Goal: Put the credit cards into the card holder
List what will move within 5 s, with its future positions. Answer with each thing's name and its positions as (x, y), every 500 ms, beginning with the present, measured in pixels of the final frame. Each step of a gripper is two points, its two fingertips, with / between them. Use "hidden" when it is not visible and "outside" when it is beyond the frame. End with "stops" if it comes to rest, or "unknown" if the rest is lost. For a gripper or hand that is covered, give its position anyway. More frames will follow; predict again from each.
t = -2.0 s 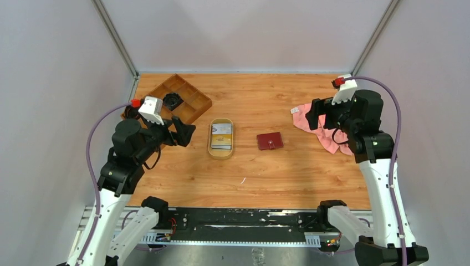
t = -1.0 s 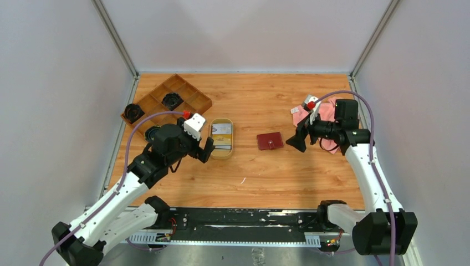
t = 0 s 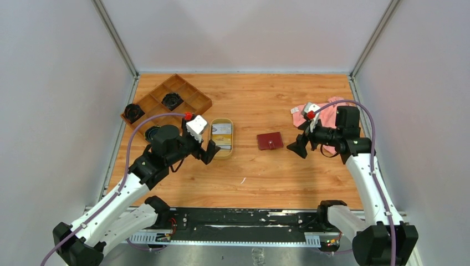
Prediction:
dark red card holder: (269, 141) (269, 141) (269, 141) (269, 141) (269, 141) (269, 141) (268, 141) (267, 142) (262, 144) (259, 154) (258, 155)
robot's left gripper: (204, 132)/(220, 147) (214, 128)/(230, 137) (226, 121)/(243, 127) (230, 126)/(246, 133) (228, 132)/(245, 139) (225, 132)/(242, 138) (226, 132)/(242, 138) (225, 133)/(241, 139) (227, 146)/(240, 149) (238, 152)/(248, 151) (243, 156)/(251, 152)
robot's right gripper: (287, 146)/(297, 128) (287, 147)/(297, 130) (287, 147)/(298, 131) (274, 149)/(283, 138) (266, 146)/(274, 140) (266, 146)/(274, 140) (267, 147)/(273, 142) (270, 143)/(270, 143) (269, 143)/(269, 143) (264, 152)/(264, 152) (264, 152)/(264, 152)

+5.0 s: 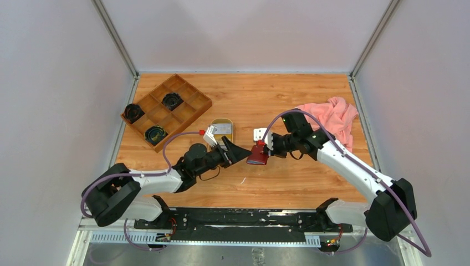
dark red card holder: (258, 155) (258, 155) (256, 153) (258, 153) (268, 157) (266, 157) (264, 156) (264, 156) (264, 156) (264, 157) (267, 159)
robot's left gripper: (243, 156)/(251, 152) (252, 160)/(256, 153) (255, 155)/(255, 155) (250, 155)/(250, 155) (248, 157)/(251, 154) (234, 150)/(243, 150) (236, 154)/(250, 156) (246, 150)/(261, 155) (256, 152)/(257, 152) (250, 158)/(250, 158) (252, 161)/(252, 161)
robot's right gripper: (264, 152)/(264, 152) (263, 151)/(263, 151) (262, 152)/(262, 152) (264, 147)/(264, 147) (271, 143)/(271, 143) (271, 145)/(271, 145) (268, 150)/(268, 150) (268, 151)/(268, 151) (268, 151)/(268, 151) (279, 146)/(279, 146) (284, 151)/(287, 146)

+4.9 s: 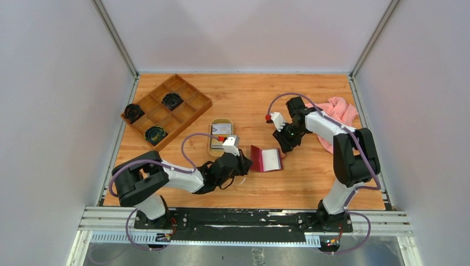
robot's left gripper: (252, 161)/(252, 161) (252, 162)/(252, 162) (253, 162)/(253, 162) (254, 162)/(254, 162) (257, 162)/(257, 162) (254, 164)/(256, 164) (254, 164)/(255, 164) (255, 165)/(256, 165) (255, 163)/(260, 164) (254, 164)/(264, 167) (255, 165)/(266, 168)
robot's right gripper: (283, 151)/(286, 148) (276, 146)/(278, 142) (274, 161)/(276, 157) (272, 162)/(273, 159) (263, 164)/(264, 162) (262, 163)/(263, 161) (274, 155)/(277, 150) (274, 159)/(275, 156) (266, 160)/(267, 159) (259, 161)/(260, 160) (255, 163)/(256, 162)

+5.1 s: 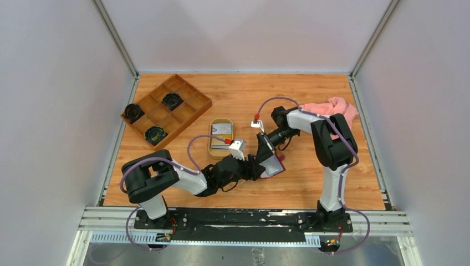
robot's right gripper: (255, 164)/(255, 163) (263, 159)/(264, 157) (276, 159)/(277, 156) (279, 164)/(281, 160) (279, 167)/(280, 165) (271, 168)/(272, 166) (263, 166)/(264, 165) (259, 167)/(260, 166) stops

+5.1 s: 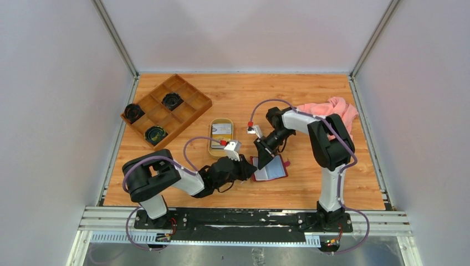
dark red card holder: (269, 168) (273, 171) (274, 172) (274, 173) (275, 174) (275, 174) (273, 173) (271, 156) (269, 152) stops
robot's left gripper: (255, 167)/(257, 167) (262, 165)/(263, 165) (264, 160)/(264, 160) (267, 159)/(267, 160) (268, 161)/(268, 161) (267, 160)/(267, 160) (260, 155)/(264, 159) (234, 140)/(248, 151) (240, 145)/(251, 152) (264, 138)/(270, 141) (270, 141)/(275, 143)
robot's right gripper: (259, 168)/(259, 168) (267, 154)/(267, 151) (272, 162)/(271, 153) (272, 158)/(271, 148) (274, 160)/(271, 148) (273, 159)/(272, 155) (274, 157)/(274, 157) (281, 143)/(281, 143) stops

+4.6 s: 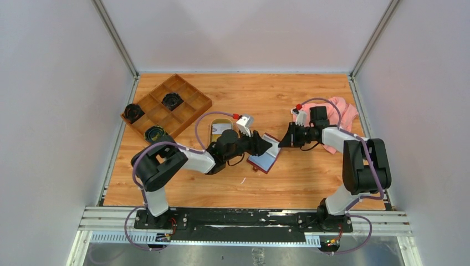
robot's left gripper: (266, 141)/(272, 144) (270, 143)/(275, 145) (271, 145)/(276, 147) (272, 134)/(279, 138) (259, 131)/(267, 137) (215, 117)/(233, 122) (216, 106)/(233, 119) (212, 115)/(223, 132) (217, 119)/(224, 136) (218, 120)/(223, 135) (219, 121)/(222, 132)
robot's right gripper: (279, 145)/(279, 145) (282, 143)/(284, 144) (285, 135)/(286, 134) (284, 140)/(285, 139) (283, 135)/(285, 129) (265, 152)/(265, 152) (273, 148)/(273, 147) (265, 152)/(266, 151) stops

